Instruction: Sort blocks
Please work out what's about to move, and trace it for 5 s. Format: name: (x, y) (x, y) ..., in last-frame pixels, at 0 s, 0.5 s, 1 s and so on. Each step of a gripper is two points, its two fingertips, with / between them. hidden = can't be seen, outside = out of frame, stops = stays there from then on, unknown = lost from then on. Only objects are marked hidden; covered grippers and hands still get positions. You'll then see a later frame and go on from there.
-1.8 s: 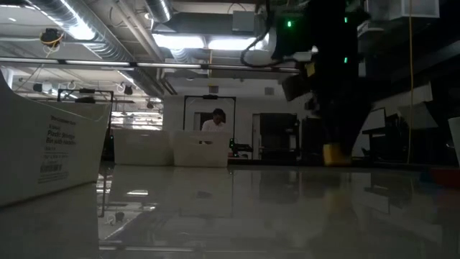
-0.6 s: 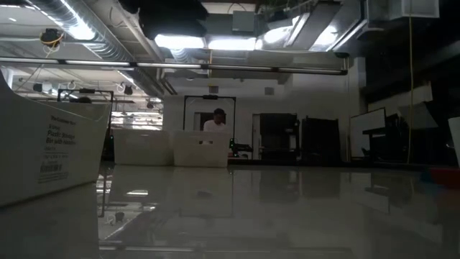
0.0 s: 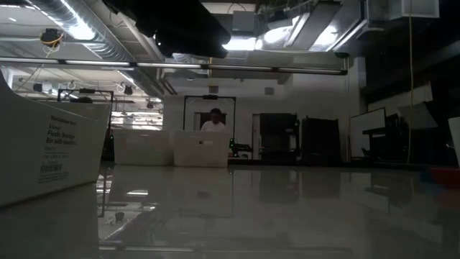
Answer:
robot's left gripper: (226, 52)/(228, 40) (232, 33)/(233, 21) (232, 34)/(232, 22) (231, 33)/(232, 21) (231, 33)/(232, 20) (231, 33)/(231, 20) (220, 27)/(218, 14) (138, 14)/outside outside outside outside
robot's right gripper: outside outside outside outside outside outside (421, 168)/(419, 164) (241, 85)/(242, 84) outside outside outside

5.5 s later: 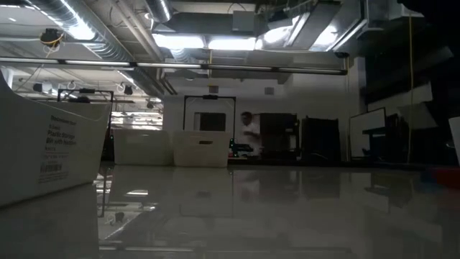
robot's left gripper: outside outside outside outside outside outside outside outside (157, 30)/(158, 30) (154, 93)/(156, 94) (148, 120)/(152, 124)
robot's right gripper: outside outside outside outside outside outside outside outside outside (275, 39)/(275, 51) (341, 93)/(334, 96)

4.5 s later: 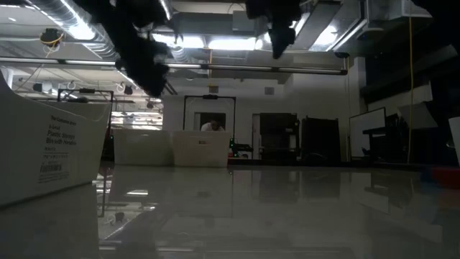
robot's left gripper: (154, 93)/(156, 94) (148, 120)/(152, 124) (153, 120)/(158, 123) stops
robot's right gripper: (275, 39)/(275, 51) (341, 93)/(334, 96) (397, 144)/(391, 139) (446, 172)/(438, 164) (447, 175)/(442, 165) (459, 172)/(456, 160) outside outside outside outside outside

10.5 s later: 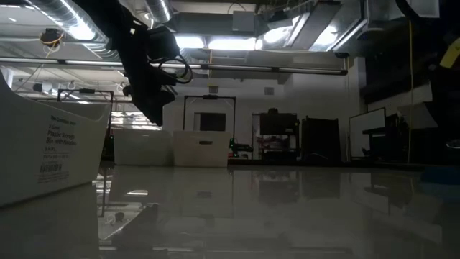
red block: hidden (449, 173) (323, 129) (192, 64) (130, 15) (131, 9) (151, 38) (172, 59) (188, 73) stops
robot's left gripper: (154, 121)/(159, 124) (155, 108)/(160, 111) (127, 64)/(129, 57) (79, 35)/(78, 20) (106, 27)/(106, 7) (121, 27)/(116, 9) (125, 30)/(122, 12) (144, 61)/(146, 51) (152, 82)/(156, 76) (159, 87)/(162, 83) (159, 90)/(162, 85)
robot's right gripper: outside outside (320, 123)/(325, 123) outside/(141, 7) outside outside (145, 27)/(152, 29) (172, 52)/(179, 51) (182, 64)/(188, 60) stops

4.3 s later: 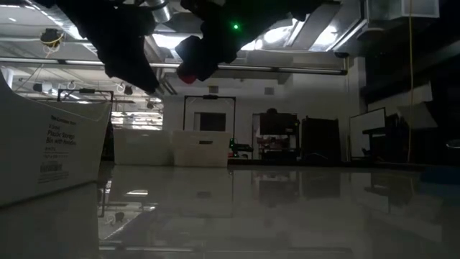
red block: (188, 73) (188, 73) (188, 73) (189, 76) (192, 79) (191, 78) (189, 75) (189, 75) (183, 82) (142, 75) hidden
robot's left gripper: (154, 91)/(157, 87) (158, 90)/(161, 85) (161, 90)/(163, 85) (160, 101)/(164, 96) (174, 75)/(182, 61) (180, 76)/(190, 61) (182, 83)/(193, 68) (188, 76)/(193, 69) (184, 80)/(189, 73) (155, 88)/(159, 81) outside
robot's right gripper: (183, 66)/(188, 62) (183, 66)/(188, 62) (183, 66)/(188, 62) (183, 66)/(189, 63) (187, 73)/(192, 69) (187, 72)/(192, 68) (184, 68)/(189, 64) (184, 67)/(189, 64) (179, 69)/(189, 63) (192, 73)/(204, 61) (207, 86)/(217, 73)

